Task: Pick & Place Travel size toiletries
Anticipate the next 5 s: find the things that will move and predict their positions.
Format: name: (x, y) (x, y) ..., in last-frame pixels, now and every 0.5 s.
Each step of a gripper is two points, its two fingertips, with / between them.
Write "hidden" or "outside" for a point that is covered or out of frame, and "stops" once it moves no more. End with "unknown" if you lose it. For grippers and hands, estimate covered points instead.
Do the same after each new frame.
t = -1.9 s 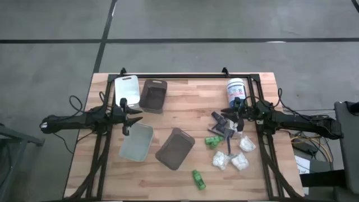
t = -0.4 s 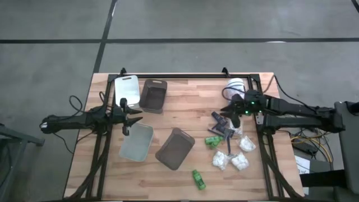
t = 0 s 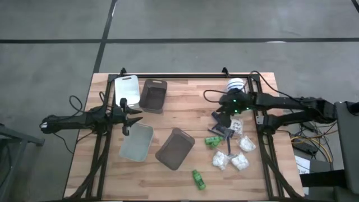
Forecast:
small dark blue bottle: (219, 118) (219, 118) (219, 118) (219, 118) (217, 116) (214, 111) (211, 107) (203, 99) (202, 96) (203, 91) (205, 86)
robot's left gripper: (144, 114)/(144, 119) (144, 114)/(144, 119) (144, 114)/(144, 119) (144, 114)/(144, 119) (144, 114)/(144, 119) (144, 114)/(144, 119) (144, 114)/(144, 119) (143, 111)/(143, 116) (144, 112)/(144, 117) (156, 115)/(156, 121) (184, 109)/(185, 115)
robot's right gripper: (214, 117)/(216, 112) (214, 116)/(216, 111) (216, 117)/(218, 113) (216, 120)/(219, 115) (218, 120)/(220, 116) (217, 115)/(218, 113) (208, 108)/(209, 106) (201, 100)/(201, 98) (198, 96)/(199, 94) (199, 88)/(199, 86) (202, 83)/(202, 81)

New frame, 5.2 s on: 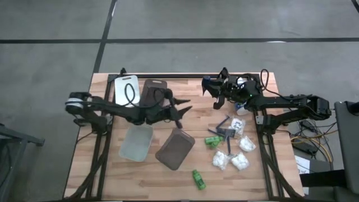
small dark blue bottle: (205, 84) (206, 82) (206, 80) (205, 79) (203, 77) (201, 81) (195, 90) (183, 107) (176, 120) (174, 127) (175, 126)
robot's left gripper: (190, 100)/(192, 106) (200, 93)/(202, 99) (201, 87)/(204, 93) (202, 83)/(205, 88) (201, 81)/(202, 84) (199, 84)/(199, 84) (187, 94)/(187, 94) (175, 108)/(175, 108) (167, 119)/(167, 119) stops
robot's right gripper: (202, 82)/(203, 80) (203, 79)/(203, 77) (203, 79)/(204, 77) (200, 78)/(201, 76) (198, 78)/(199, 76) (197, 82)/(198, 78) (196, 87)/(198, 80) (195, 95)/(198, 86) (197, 101)/(200, 92) stops

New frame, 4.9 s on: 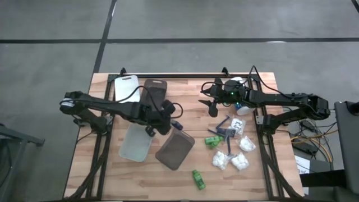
small dark blue bottle: (175, 124) (176, 135) (173, 146) (167, 151) (166, 153) (164, 153) stops
robot's left gripper: (169, 119)/(169, 119) (168, 132)/(168, 133) (166, 144)/(166, 145) (159, 152)/(159, 152) (159, 154)/(159, 154) (158, 157)/(158, 157) (153, 153)/(155, 154) (157, 146)/(159, 148) (159, 133)/(159, 136) (157, 127)/(157, 130) (157, 125)/(157, 128)
robot's right gripper: (199, 101)/(200, 93) (199, 101)/(200, 93) (199, 102)/(201, 93) (199, 102)/(201, 95) (199, 103)/(201, 95) (199, 103)/(201, 94) (200, 102)/(201, 95) (200, 102)/(201, 95) (202, 104)/(203, 98) (204, 105)/(205, 100) (213, 111)/(214, 107)

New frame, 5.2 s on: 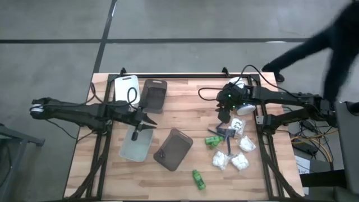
dark blue toiletry tube: (226, 132) (226, 132) (226, 132) (226, 132) (226, 132) (226, 132) (223, 130) (215, 122) (208, 108) (205, 95) (197, 90)
robot's left gripper: (157, 124)/(156, 127) (158, 122)/(157, 125) (158, 122)/(157, 125) (158, 122)/(157, 125) (158, 122)/(157, 125) (158, 122)/(157, 125) (158, 122)/(157, 125) (158, 122)/(158, 125) (166, 115)/(166, 118) (179, 108)/(180, 112) (192, 94)/(195, 104)
robot's right gripper: (216, 111)/(217, 108) (219, 121)/(221, 117) (221, 128)/(223, 121) (221, 131)/(223, 125) (221, 134)/(221, 127) (222, 135)/(223, 128) (220, 133)/(220, 130) (212, 124)/(212, 121) (205, 107)/(205, 105) (203, 92)/(203, 89) (194, 89)/(195, 86)

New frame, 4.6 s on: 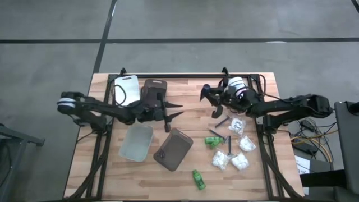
dark blue toiletry tube: (204, 93) (195, 90) (193, 89) (193, 90) (186, 96) (174, 112) (174, 117) (178, 118) (180, 117) stops
robot's left gripper: (183, 106)/(184, 111) (192, 92)/(196, 102) (191, 87)/(195, 94) (192, 91)/(192, 91) (185, 98)/(185, 99) (167, 115)/(167, 116) (162, 122)/(162, 122) (169, 122)/(169, 122) (172, 120)/(172, 120) (173, 118)/(173, 119) (173, 113)/(173, 117)
robot's right gripper: (202, 91)/(202, 89) (193, 88)/(194, 85) (191, 88)/(191, 85) (190, 88)/(192, 85) (192, 96)/(194, 89) (196, 107)/(198, 97) (195, 116)/(194, 105) (189, 120)/(188, 110) (185, 119)/(183, 111) (186, 117)/(185, 113) (187, 117)/(186, 112)

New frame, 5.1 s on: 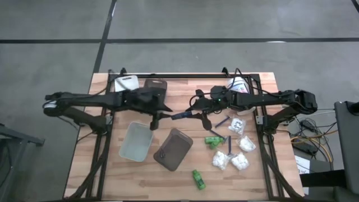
dark blue toiletry tube: (181, 116) (181, 114) (180, 112) (180, 110) (180, 111) (180, 115) (175, 117) (173, 122) (170, 129) hidden hidden
robot's left gripper: (172, 111)/(172, 116) (166, 110)/(166, 115) (171, 109)/(171, 113) (172, 109)/(172, 113) (172, 111)/(172, 111) (174, 115)/(174, 115) (168, 116)/(168, 116) (165, 121)/(165, 121) (164, 126)/(164, 126) (168, 137)/(168, 137) (165, 139)/(165, 139)
robot's right gripper: (187, 117)/(186, 112) (185, 114)/(184, 109) (185, 113)/(184, 108) (185, 113)/(184, 108) (185, 114)/(184, 107) (188, 118)/(186, 110) (192, 122)/(190, 112) (193, 123)/(191, 112) (193, 124)/(192, 114) (195, 122)/(195, 114) (196, 123)/(196, 115)

